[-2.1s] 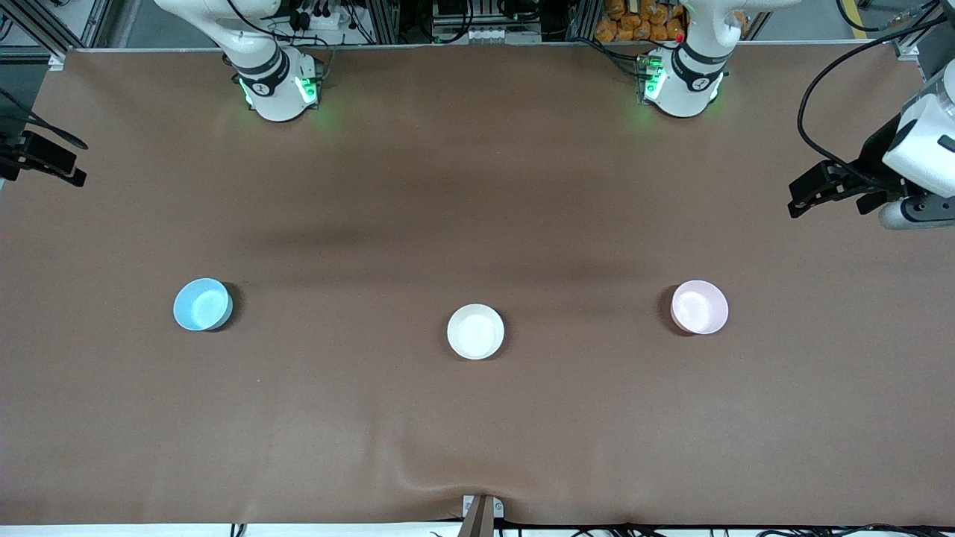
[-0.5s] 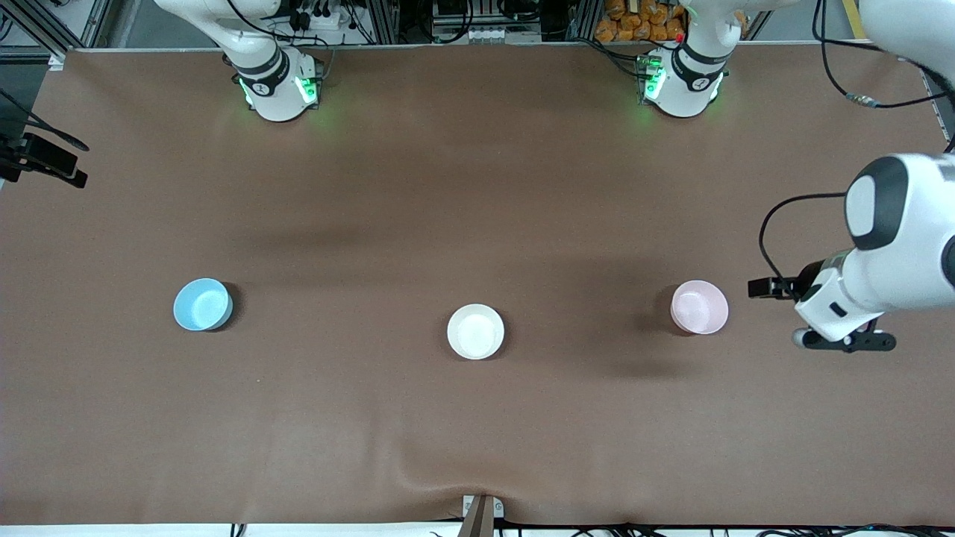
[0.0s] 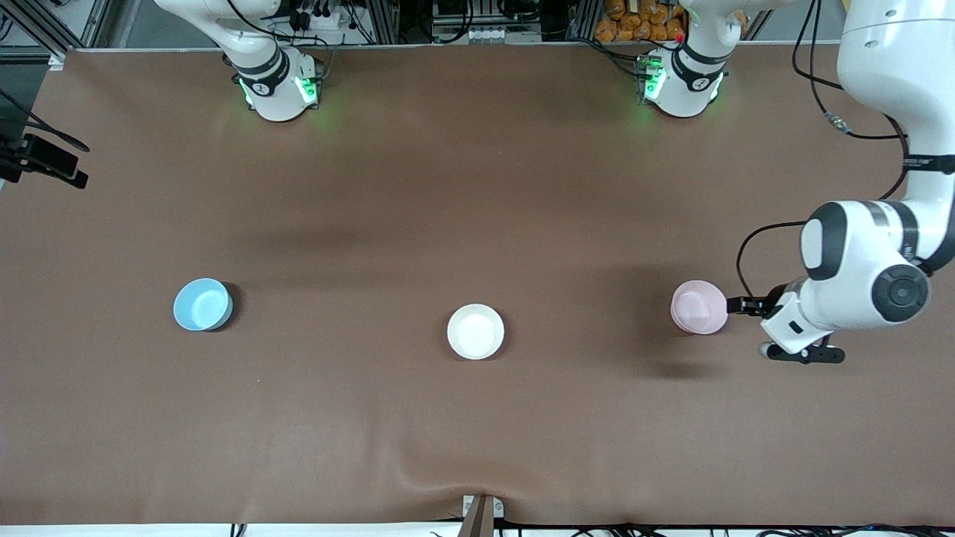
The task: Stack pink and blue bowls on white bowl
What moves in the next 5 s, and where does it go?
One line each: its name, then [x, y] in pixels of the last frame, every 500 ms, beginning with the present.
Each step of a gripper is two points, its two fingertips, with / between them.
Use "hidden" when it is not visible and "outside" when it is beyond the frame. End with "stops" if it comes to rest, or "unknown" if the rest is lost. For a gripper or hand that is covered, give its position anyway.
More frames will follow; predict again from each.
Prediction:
pink bowl: [698, 307] [698, 307] [698, 310] [664, 310] [606, 306] [527, 307] [486, 316] [476, 319] [477, 327] stops
robot's left gripper: [731, 310]/[770, 311] [720, 308]/[737, 309] [721, 313]/[723, 313] [702, 311]/[703, 311] [633, 305]/[634, 305] [551, 307]/[552, 307] [511, 317]/[512, 317] [501, 318]/[502, 318] [505, 327]/[506, 327] [502, 330]/[503, 330] [492, 331]/[508, 331]
robot's right gripper: [22, 177]/[83, 183] [22, 178]/[84, 183] [22, 178]/[84, 183] [22, 178]/[84, 183] [24, 178]/[85, 184] [44, 221]/[102, 226] [86, 298]/[138, 302] [102, 311]/[150, 311] [109, 299]/[156, 298] [127, 298]/[172, 297] [132, 300]/[176, 300]

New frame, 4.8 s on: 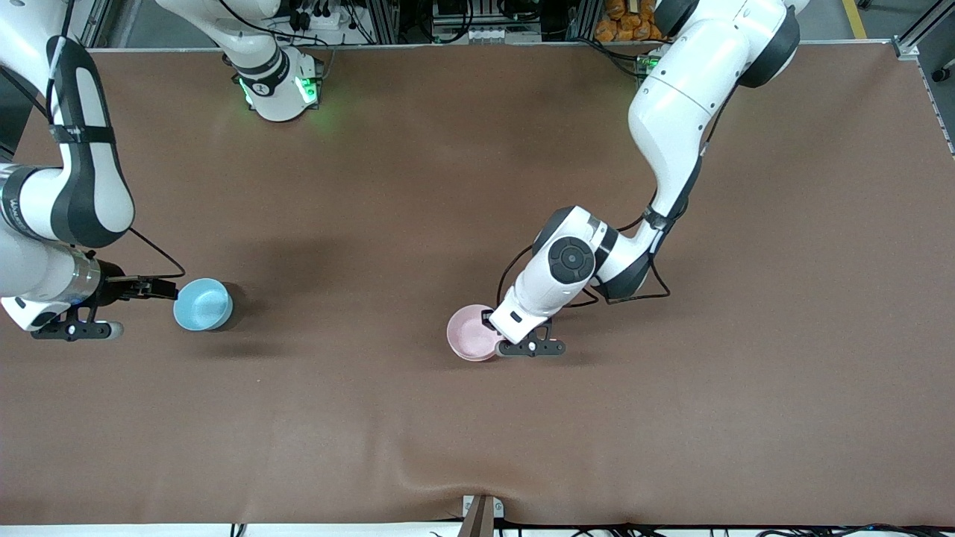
blue bowl: [203, 304] [203, 304] [203, 304] [203, 304] [204, 305] [205, 307] [212, 307] [245, 306] [319, 301] [394, 292] [439, 296]
robot's left gripper: [498, 331]/[502, 331] [483, 332]/[515, 332] [542, 335]/[588, 333] [649, 328]/[702, 318] [750, 251]/[809, 240] [758, 224]/[817, 216] [767, 213]/[825, 204] [785, 197]/[846, 188] [784, 193]/[847, 186] [792, 192]/[856, 188] [799, 193]/[863, 190]
robot's right gripper: [129, 296]/[173, 295] [147, 301]/[187, 302] [156, 299]/[193, 300] [168, 301]/[196, 302] [181, 302]/[183, 302] [178, 303]/[180, 303] [188, 307]/[189, 307] [218, 306]/[219, 306] [299, 306]/[301, 306] [374, 287]/[375, 288] [417, 292]/[419, 292]

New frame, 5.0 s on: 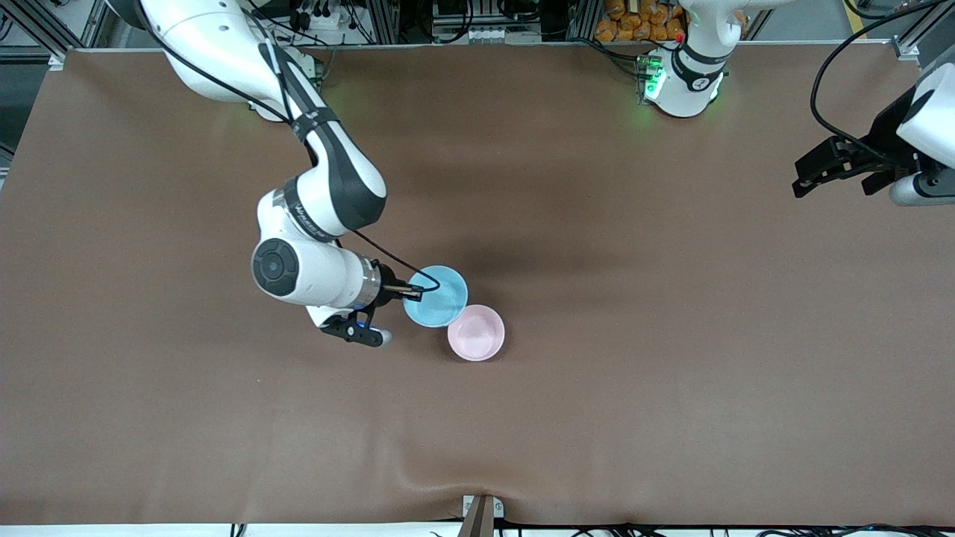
blue bowl: [436, 295] [466, 304] [473, 312] [477, 317] [478, 319] [475, 325] stops
robot's right gripper: [414, 291]/[415, 291] [446, 296]/[448, 297] [448, 306]/[450, 306] [459, 309]/[460, 309] [457, 310]/[458, 311] [455, 312]/[456, 312] [443, 307]/[468, 317] [386, 327]/[422, 342] [237, 295]/[281, 305] [132, 239]/[185, 240] [68, 199]/[126, 195]

